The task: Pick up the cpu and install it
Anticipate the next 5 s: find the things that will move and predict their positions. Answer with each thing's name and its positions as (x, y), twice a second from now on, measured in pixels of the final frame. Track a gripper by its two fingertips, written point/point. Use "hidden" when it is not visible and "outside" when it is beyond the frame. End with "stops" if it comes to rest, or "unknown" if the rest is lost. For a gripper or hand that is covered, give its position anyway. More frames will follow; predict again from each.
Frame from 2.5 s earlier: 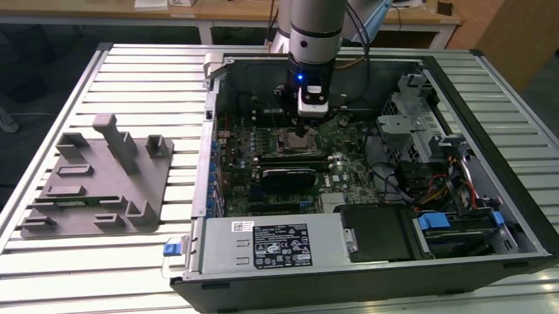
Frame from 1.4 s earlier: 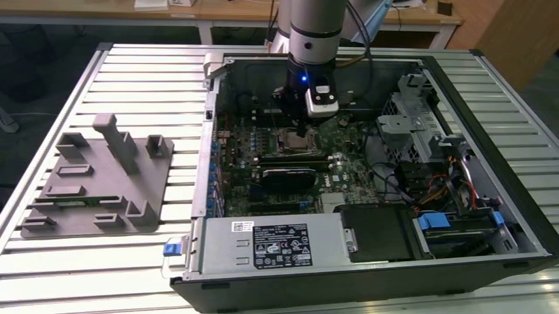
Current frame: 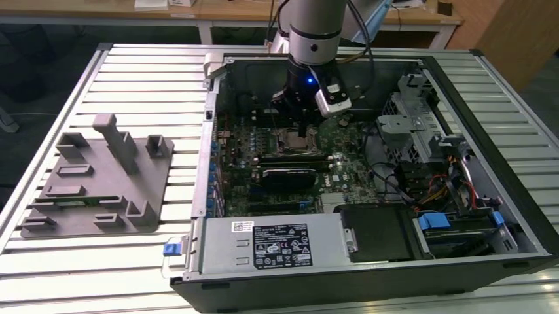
gripper: (301, 134)/(301, 134) (301, 134)/(301, 134) (299, 135)/(299, 134) (295, 135)/(295, 135) (292, 136)/(292, 136) (291, 137)/(291, 137) (290, 138)/(290, 138) (287, 139)/(287, 139) (284, 140)/(284, 140) stops

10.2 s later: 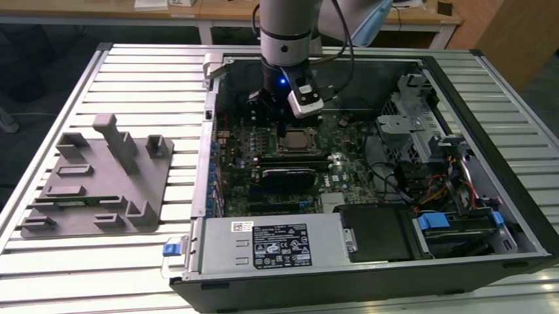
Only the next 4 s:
gripper: (280, 134)/(280, 134) (280, 133)/(280, 133) (281, 133)/(280, 133) (284, 133)/(284, 133) (289, 133)/(289, 133) (292, 133)/(291, 133) (292, 131)/(292, 131) (292, 127)/(292, 127) (293, 125)/(292, 125)

